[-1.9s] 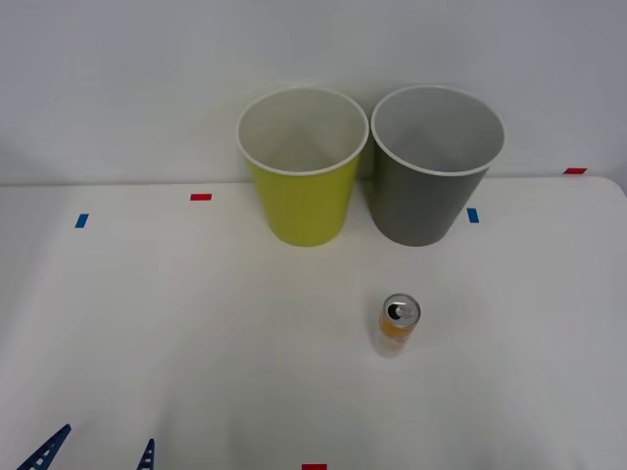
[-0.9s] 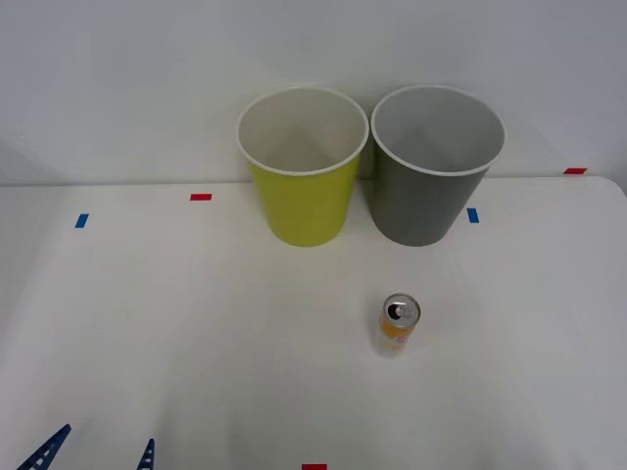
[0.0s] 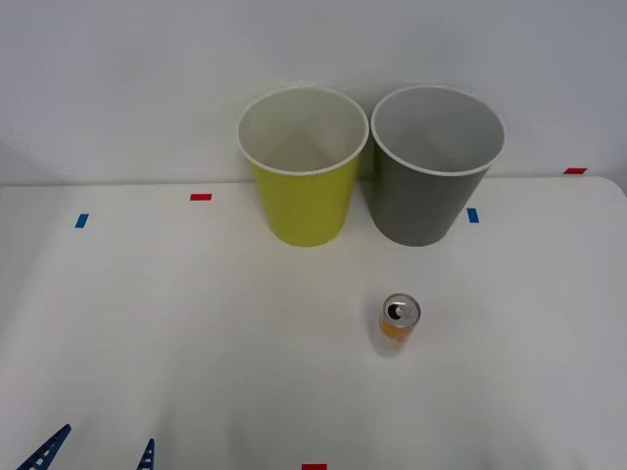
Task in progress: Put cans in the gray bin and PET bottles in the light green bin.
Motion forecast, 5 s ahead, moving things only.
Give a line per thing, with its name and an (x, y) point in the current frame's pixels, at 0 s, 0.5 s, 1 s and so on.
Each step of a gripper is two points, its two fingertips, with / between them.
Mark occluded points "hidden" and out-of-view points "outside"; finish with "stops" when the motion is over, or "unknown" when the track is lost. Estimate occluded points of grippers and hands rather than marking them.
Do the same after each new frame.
orange and white can: (398, 324) (398, 324) (398, 324) (398, 324) (398, 324) (398, 324) (398, 324) (398, 324) (398, 324) (400, 324) (411, 304)
robot's right gripper: outside outside outside (480, 454)/(560, 447) (432, 402)/(503, 388) (407, 384)/(475, 371) (374, 351)/(438, 332) (355, 338)/(418, 317) (362, 320)/(406, 307) (382, 313)/(390, 311) (394, 294)/(402, 293)

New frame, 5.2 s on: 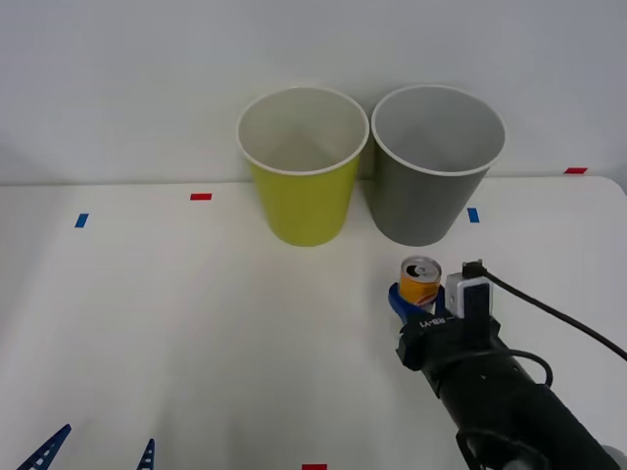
orange and white can: (416, 296) (432, 257) (444, 207) (456, 155) (458, 106) (459, 76) (461, 63) hidden hidden hidden hidden
robot's right gripper: (400, 284)/(407, 283) (413, 244)/(420, 243) (419, 211)/(426, 210) (432, 143)/(438, 141) (439, 81)/(445, 80) (442, 61)/(448, 61) (446, 44)/(451, 43) (447, 41)/(452, 40) (431, 41)/(468, 39) (411, 86)/(485, 76) (424, 198)/(498, 190)

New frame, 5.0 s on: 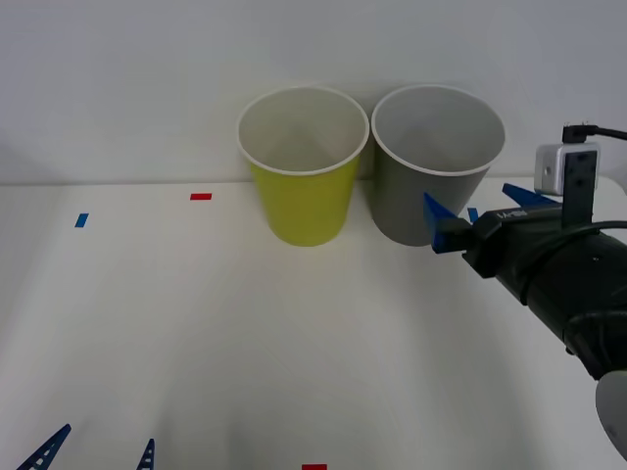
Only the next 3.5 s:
robot's right gripper: (424, 198)/(498, 190) (414, 259)/(484, 253) (420, 241)/(491, 232) (435, 271)/(507, 260) (450, 352)/(521, 341) (480, 418)/(561, 408) (494, 438)/(576, 432) (495, 438)/(576, 432)

